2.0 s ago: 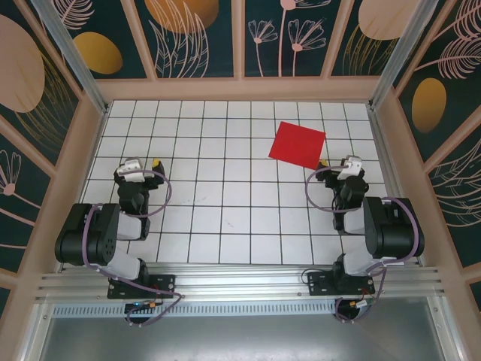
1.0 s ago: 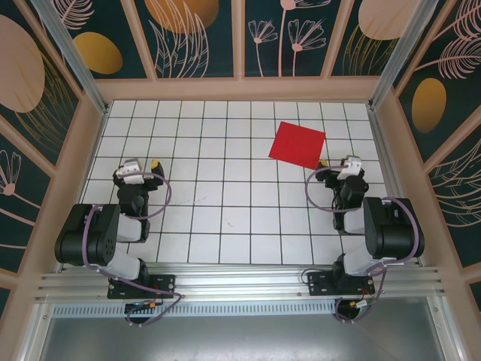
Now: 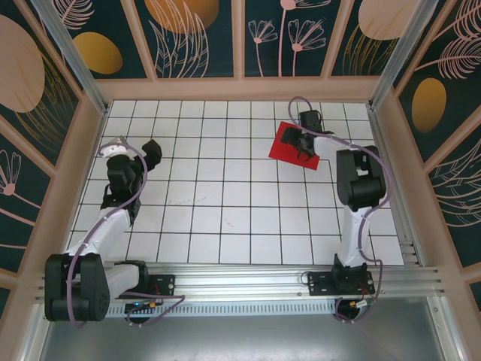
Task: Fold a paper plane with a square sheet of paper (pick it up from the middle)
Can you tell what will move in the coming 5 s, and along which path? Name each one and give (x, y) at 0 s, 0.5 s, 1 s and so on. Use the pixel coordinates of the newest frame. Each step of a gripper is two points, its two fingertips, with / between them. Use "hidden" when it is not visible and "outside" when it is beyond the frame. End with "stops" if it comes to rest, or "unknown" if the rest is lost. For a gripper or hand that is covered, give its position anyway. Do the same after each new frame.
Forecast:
red square sheet of paper: (298, 145) (279, 159) (262, 177) (262, 177) (262, 177) (262, 177) (257, 178) (252, 180) (248, 181) stops
robot's left gripper: (129, 154)/(151, 142) (139, 156)/(160, 145) (143, 158)/(163, 147) (143, 159)/(163, 148) (144, 160)/(164, 149) (144, 161)/(164, 150) (144, 162)/(165, 150) (147, 162)/(167, 151) (170, 166)/(181, 157) (204, 172)/(210, 167) (231, 173)/(233, 172)
robot's right gripper: (286, 138)/(304, 147) (271, 135)/(288, 141) (241, 175)/(261, 174) (250, 170)/(274, 168) (249, 174)/(272, 171) (250, 175)/(273, 172) (253, 175)/(272, 172) (255, 173)/(264, 173) (234, 168)/(238, 169) (238, 170)/(241, 172) (244, 174)/(248, 176)

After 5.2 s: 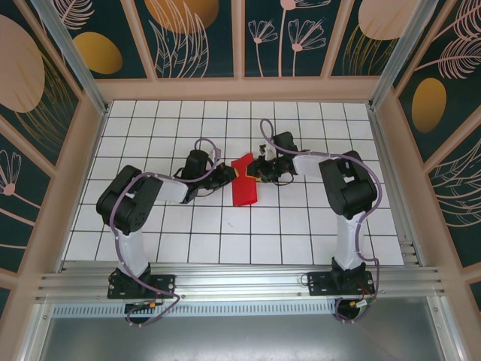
robot's left gripper: (237, 174)/(237, 174) (237, 179)/(237, 179) (237, 179)/(238, 179) (238, 179)/(238, 179) (236, 177)/(240, 174) (228, 171)/(235, 167) (225, 176)/(232, 172) (229, 172)/(236, 168) (231, 173)/(238, 169) (233, 175)/(239, 171) (236, 176)/(241, 172)
robot's right gripper: (246, 174)/(250, 176) (247, 177)/(251, 180) (248, 179)/(259, 183) (244, 181)/(255, 183) (251, 184)/(258, 185) (254, 184)/(258, 185) (256, 184)/(260, 185) stops

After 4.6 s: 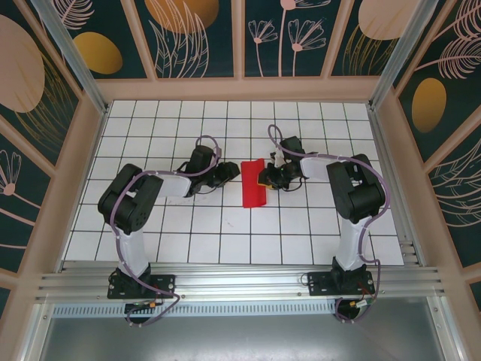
robot's left gripper: (234, 176)/(240, 172) (236, 176)/(241, 172) (236, 175)/(241, 172) (240, 176)/(245, 173) (246, 175)/(249, 172) (247, 175)/(250, 173) (247, 179)/(249, 177) stops
robot's right gripper: (259, 183)/(262, 185) (259, 183)/(262, 185) (259, 184)/(262, 185) (260, 184)/(262, 185) (259, 184)/(262, 185) (259, 184)/(262, 185) (259, 184)/(262, 185) (259, 184)/(262, 185) (262, 176)/(270, 178) (256, 180)/(259, 181) (258, 184)/(261, 185)

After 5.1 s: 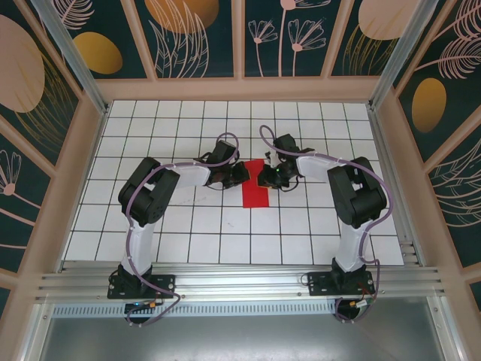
robot's right gripper: (259, 185)/(263, 185) (261, 186)/(264, 186) (257, 187)/(260, 187) (260, 196)/(263, 197) (265, 200)/(268, 201) (265, 201)/(267, 202) (261, 192)/(263, 193) (261, 195)/(263, 196) (266, 203)/(268, 204) (265, 193)/(267, 194) (260, 176)/(262, 177)

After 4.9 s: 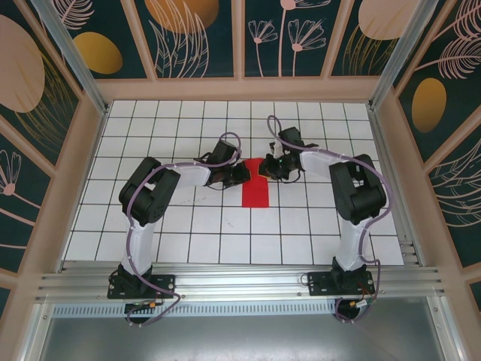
robot's right gripper: (259, 173)/(261, 174) (263, 176)/(265, 177) (259, 161)/(261, 162) (260, 164)/(262, 164) (260, 161)/(262, 161) (257, 167)/(258, 168) (259, 164)/(261, 165) (260, 161)/(262, 161) (268, 154)/(270, 155) (259, 171)/(261, 172) (258, 179)/(260, 180)

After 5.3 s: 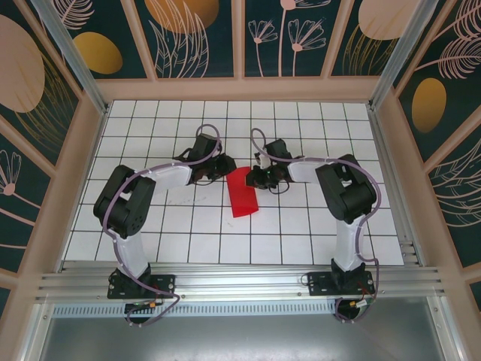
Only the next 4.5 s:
robot's left gripper: (231, 169)/(234, 167) (232, 176)/(234, 176) stops
robot's right gripper: (246, 184)/(248, 184) (244, 183)/(245, 184) (242, 187)/(244, 188) (246, 195)/(248, 195) (238, 195)/(240, 195) (242, 205)/(244, 206) (247, 215)/(249, 215) (245, 183)/(247, 183) (247, 180)/(248, 180) (243, 166)/(244, 167)

